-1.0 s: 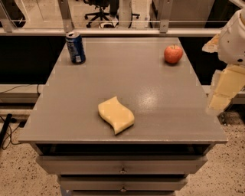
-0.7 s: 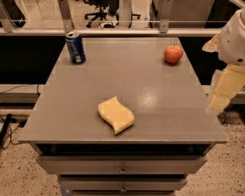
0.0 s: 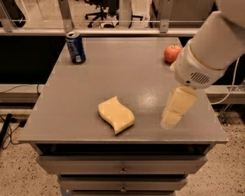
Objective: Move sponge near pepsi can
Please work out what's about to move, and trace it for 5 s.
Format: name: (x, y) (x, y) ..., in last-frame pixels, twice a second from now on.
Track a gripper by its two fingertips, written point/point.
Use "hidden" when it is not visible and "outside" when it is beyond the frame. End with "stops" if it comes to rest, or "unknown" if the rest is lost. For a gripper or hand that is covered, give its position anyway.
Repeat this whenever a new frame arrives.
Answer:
yellow sponge: (116, 115) (116, 115) (116, 115) (116, 114) (115, 109) (114, 106) (114, 106) (120, 94) (123, 87) (120, 90) (115, 84)
robot gripper: (166, 126)/(171, 68) (135, 132)/(148, 78) (119, 134)/(137, 85) (112, 131)/(132, 91) (111, 123)/(128, 96) (110, 118)/(125, 100) (110, 117)/(124, 100) (116, 106)/(130, 86) (120, 98)/(132, 78) (117, 102)/(129, 81) (112, 96)/(125, 76)

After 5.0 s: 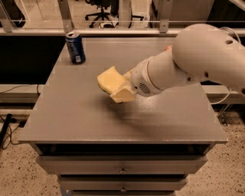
yellow sponge: (115, 84) (113, 80) (107, 67) (102, 57) (96, 57) (92, 60) (90, 64) (91, 65) stops
robot gripper: (112, 96)/(125, 76) (109, 92)/(122, 72) (104, 78)/(117, 59) (100, 68)/(112, 50) (94, 67)/(106, 51) (90, 69)/(101, 54) (88, 73)/(100, 57) (86, 78)/(100, 50) (83, 79)/(100, 46) (81, 82)/(102, 46) (78, 93)/(104, 51)

